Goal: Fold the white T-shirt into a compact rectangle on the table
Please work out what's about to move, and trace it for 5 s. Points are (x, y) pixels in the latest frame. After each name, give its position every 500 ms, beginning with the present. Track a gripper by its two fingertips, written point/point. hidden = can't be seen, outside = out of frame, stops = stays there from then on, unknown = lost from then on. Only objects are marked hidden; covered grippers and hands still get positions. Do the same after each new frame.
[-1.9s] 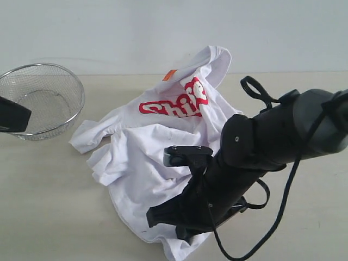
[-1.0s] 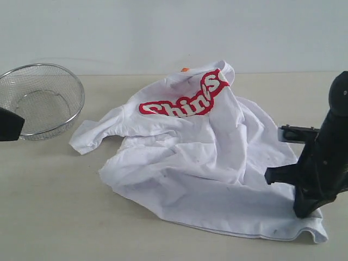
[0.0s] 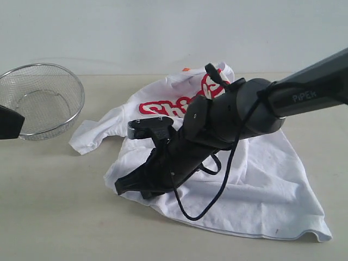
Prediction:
white T-shirt with red lettering: (208, 160) (208, 167) (207, 174) (207, 178) (207, 178) (207, 178) (207, 178) (207, 179) (207, 180) stops
robot's left gripper: (20, 125)/(22, 126) (20, 125)/(22, 126) (20, 125)/(22, 126) (20, 125)/(22, 126) (27, 184)/(29, 185) (59, 227)/(61, 227) (95, 202)/(97, 202) (111, 225)/(113, 225) (102, 259)/(103, 260) (74, 224)/(76, 225) (6, 171)/(8, 171)
robot's right gripper: (143, 194)/(143, 194) (144, 212)/(144, 212) outside outside (115, 215)/(115, 215) (113, 212)/(113, 212) (114, 217)/(114, 217) (116, 220)/(116, 220) (120, 219)/(120, 219) (128, 228)/(128, 228) (125, 219)/(125, 219)

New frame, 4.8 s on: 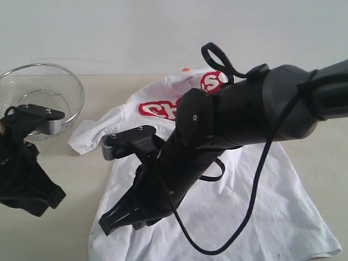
robot's left gripper: (44, 213)/(46, 214) outside outside outside (11, 149)/(14, 150) (93, 191)/(95, 192) (113, 232)/(114, 232) (111, 238)/(112, 239) (93, 250)/(95, 251) outside (79, 239)/(81, 240)
robot's right gripper: (132, 222)/(132, 222) (114, 242)/(114, 242) outside (85, 255)/(85, 255) (125, 200)/(125, 200) (255, 206)/(255, 206) (298, 233)/(298, 233) (300, 235)/(300, 235) (304, 238)/(304, 238) (329, 241)/(329, 241) (342, 239)/(342, 239)

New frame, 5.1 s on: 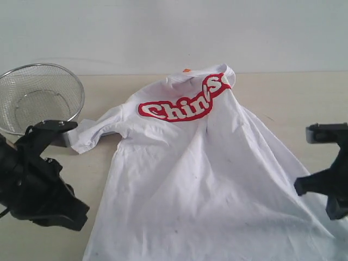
white T-shirt with red lettering: (206, 186) (206, 186) (206, 186) (212, 183) (215, 181) (215, 181) (215, 181) (215, 181) (215, 181) (216, 181) (211, 183)
robot's left gripper: (82, 227)/(84, 228) (128, 127)/(129, 127) (144, 111)/(146, 111) (143, 113)/(144, 113) (142, 109)/(144, 109) (147, 113)/(148, 113) (131, 97)/(132, 97) (165, 93)/(167, 93) (172, 118)/(174, 119) (171, 119)/(173, 119) (169, 119)/(170, 119)
robot's right gripper: (332, 220)/(332, 220) (257, 109)/(257, 109) (246, 128)/(247, 128) (264, 126)/(264, 126) (291, 125)/(291, 125) (270, 109)/(270, 109) (264, 91)/(264, 91) (257, 82)/(272, 85) (249, 106)/(266, 108) (248, 110)/(248, 110) (221, 96)/(221, 96)

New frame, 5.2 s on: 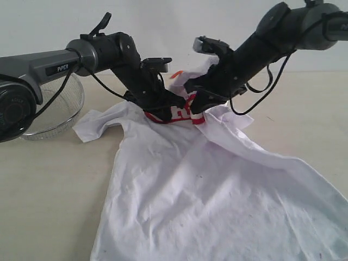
white T-shirt with red lettering: (208, 185) (208, 184) (208, 184) (207, 184) (206, 184) (206, 184) (209, 182) (211, 178) (216, 170) (219, 167) (219, 169)
robot's left gripper: (168, 119)/(170, 120) (161, 119)/(163, 120) (145, 114)/(146, 114) (145, 114)/(146, 114) (145, 114)/(146, 114) (145, 113)/(146, 114) (146, 113)/(147, 113) stops
robot's right gripper: (191, 111)/(191, 111) (172, 129)/(188, 129) (189, 94)/(203, 95) (248, 92)/(261, 91) (253, 110)/(265, 107) (241, 117)/(253, 113) (248, 106)/(248, 106) (277, 94)/(277, 94) (295, 69)/(295, 69) (296, 67)/(296, 67) (278, 111)/(298, 108)

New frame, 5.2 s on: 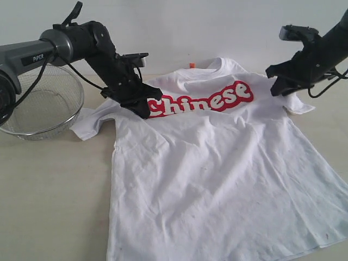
white T-shirt with red lettering: (219, 169) (219, 169) (219, 169) (219, 169) (219, 169) (219, 169) (219, 169) (219, 169) (219, 169) (214, 174) (212, 176)
robot's left gripper: (148, 116)/(149, 116) (148, 116)/(149, 116) (148, 116)/(149, 116) (149, 117)/(150, 117) (150, 117)/(151, 117) (154, 117)/(156, 117) (158, 127)/(160, 127) (166, 201)/(168, 202) outside outside outside
robot's right gripper: (272, 93)/(281, 94) (283, 76)/(284, 76) (297, 99)/(297, 99) (299, 109)/(299, 109) (308, 101)/(308, 101) (328, 87)/(328, 87) (330, 94)/(330, 94) (310, 128)/(310, 128) (318, 174)/(318, 174) (312, 201)/(313, 201) (330, 231)/(331, 231)

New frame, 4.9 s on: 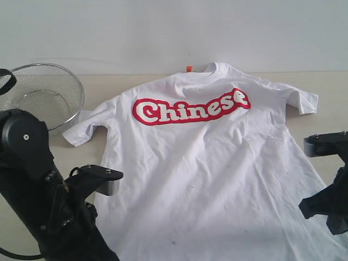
robot's left gripper: outside outside outside outside outside outside outside outside (111, 259)/(113, 260) (113, 255)/(115, 256) (115, 171)/(117, 172)
robot's right gripper: (331, 229)/(331, 229) (327, 237)/(327, 237) (335, 259)/(335, 259) outside (314, 195)/(314, 195) (311, 138)/(311, 138) (315, 78)/(315, 78) (297, 95)/(298, 95) (304, 95)/(304, 95) (304, 78)/(304, 78) (192, 84)/(192, 84)

